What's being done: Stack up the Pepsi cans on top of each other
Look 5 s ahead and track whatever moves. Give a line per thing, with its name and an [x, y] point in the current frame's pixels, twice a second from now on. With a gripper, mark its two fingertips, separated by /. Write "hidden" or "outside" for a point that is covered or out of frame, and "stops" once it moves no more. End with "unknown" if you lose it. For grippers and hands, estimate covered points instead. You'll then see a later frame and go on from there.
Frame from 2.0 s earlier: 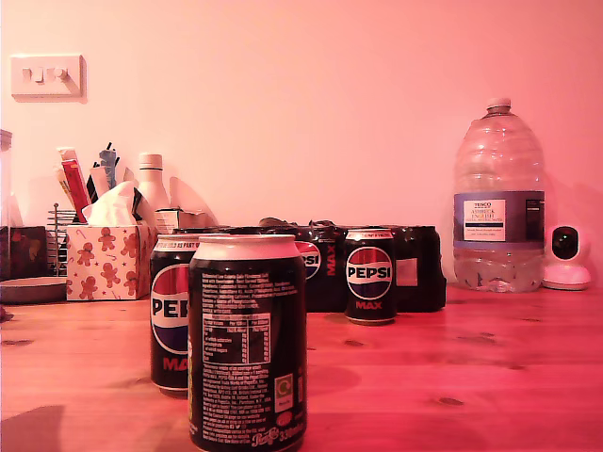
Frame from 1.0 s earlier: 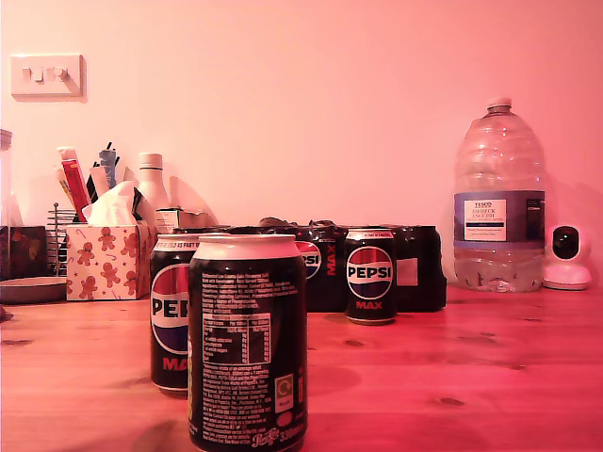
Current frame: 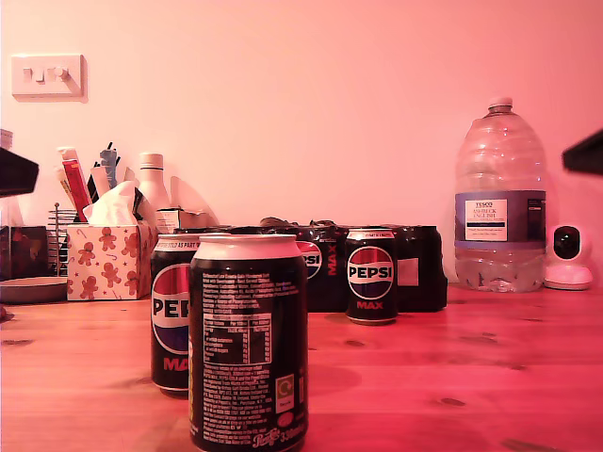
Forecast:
black Pepsi Max can with nutrition label showing: [248, 344] [248, 344] [248, 344] [248, 344] [248, 344] [248, 344] [248, 344] [248, 344] [253, 344] [265, 305] [292, 132]
left gripper: [38, 169]/[34, 187] [59, 119]/[60, 162] [99, 119]/[79, 189] [136, 139]/[93, 212] [191, 229]/[132, 272] [288, 272]/[198, 295] [327, 299]/[225, 312] [334, 344]/[228, 343] [319, 362]/[240, 351] [332, 323]/[252, 314] [351, 151]/[271, 156]
right gripper: [563, 154]/[565, 167] [559, 174]/[562, 188] [562, 182]/[565, 196] [565, 186]/[568, 200] [566, 186]/[569, 201] stops

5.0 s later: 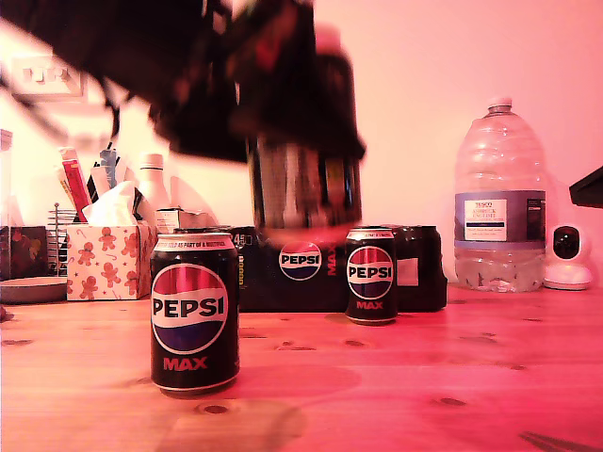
black Pepsi Max can with nutrition label showing: [303, 133] [201, 125] [183, 136] [189, 151] [191, 155] stops
left gripper: [364, 152]/[282, 158] [251, 145]/[187, 140] [232, 155]/[171, 150] [238, 166]/[176, 166] [239, 172]/[179, 172] [240, 172]/[179, 172] [252, 146]/[172, 151] [259, 112]/[188, 122] [269, 52]/[210, 72] outside outside
right gripper: [570, 187]/[573, 202] [573, 188]/[576, 203] [573, 188]/[576, 203] [573, 188]/[576, 203] [573, 188]/[576, 203] [573, 188]/[576, 203] [573, 188]/[576, 203] [573, 188]/[576, 203] [570, 187]/[573, 200] [553, 187]/[556, 196] [522, 196]/[534, 202]

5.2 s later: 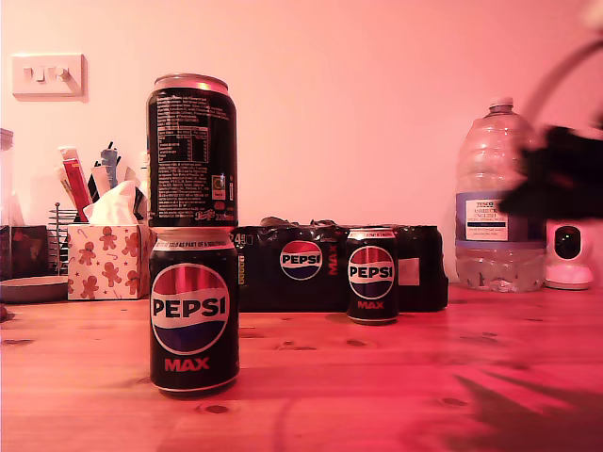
black Pepsi Max can with logo showing: [370, 276] [370, 276] [370, 276] [370, 276] [370, 276] [370, 276] [369, 271] [363, 247] [356, 222] [332, 140] [347, 77]
left gripper: outside outside [106, 65]/[75, 61] [98, 97]/[75, 96] [90, 150]/[77, 152] [95, 190]/[86, 194] [92, 196]/[84, 201] [64, 195]/[57, 203] [36, 193]/[30, 204] [12, 182]/[7, 195] [7, 178]/[2, 191]
right gripper: [499, 205]/[520, 209] [393, 216]/[438, 217] [377, 229]/[425, 233] [360, 245]/[411, 250] [344, 260]/[397, 266] [343, 270]/[395, 274] [343, 267]/[391, 271] [336, 242]/[385, 247] [330, 217]/[379, 223] [301, 140]/[358, 145] [313, 81]/[374, 92]

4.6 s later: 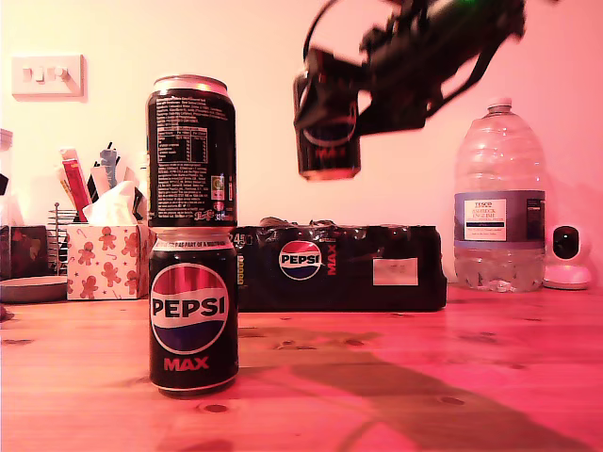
black Pepsi Max can with logo showing: [327, 123] [351, 66] [325, 69] [269, 5] [244, 1] [222, 4] [199, 10] [191, 13] stops
right gripper: [296, 125]/[354, 130] [318, 70]/[379, 82] [296, 71]/[356, 83] [237, 0]/[303, 1] outside outside [162, 0]/[226, 37] stops

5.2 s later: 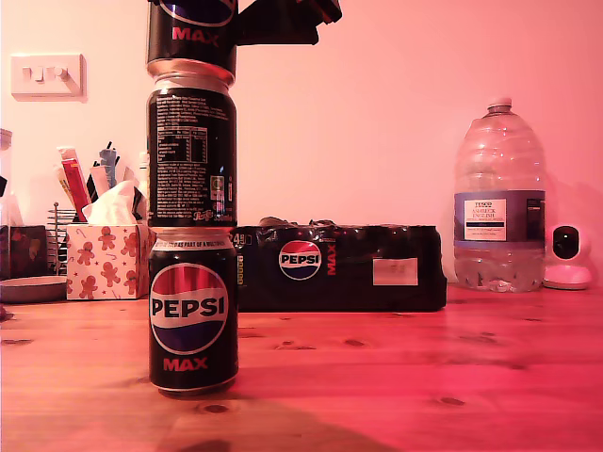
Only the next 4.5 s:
right gripper: [163, 0]/[228, 39] [151, 0]/[230, 36] outside outside outside outside outside [584, 64]/[593, 70] outside outside

